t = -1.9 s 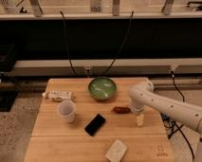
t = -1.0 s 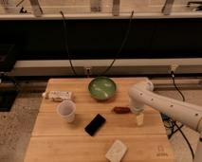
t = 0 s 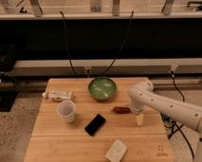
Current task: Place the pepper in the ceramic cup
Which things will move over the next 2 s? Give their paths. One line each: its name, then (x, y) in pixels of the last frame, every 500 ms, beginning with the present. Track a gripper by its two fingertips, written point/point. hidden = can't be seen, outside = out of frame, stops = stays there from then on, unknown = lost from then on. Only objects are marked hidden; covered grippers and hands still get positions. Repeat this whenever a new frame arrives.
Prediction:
robot's right gripper: (138, 126)/(127, 109) (137, 125)/(127, 109) (135, 121)/(124, 104) (132, 121)/(123, 105) (129, 120)/(123, 109)

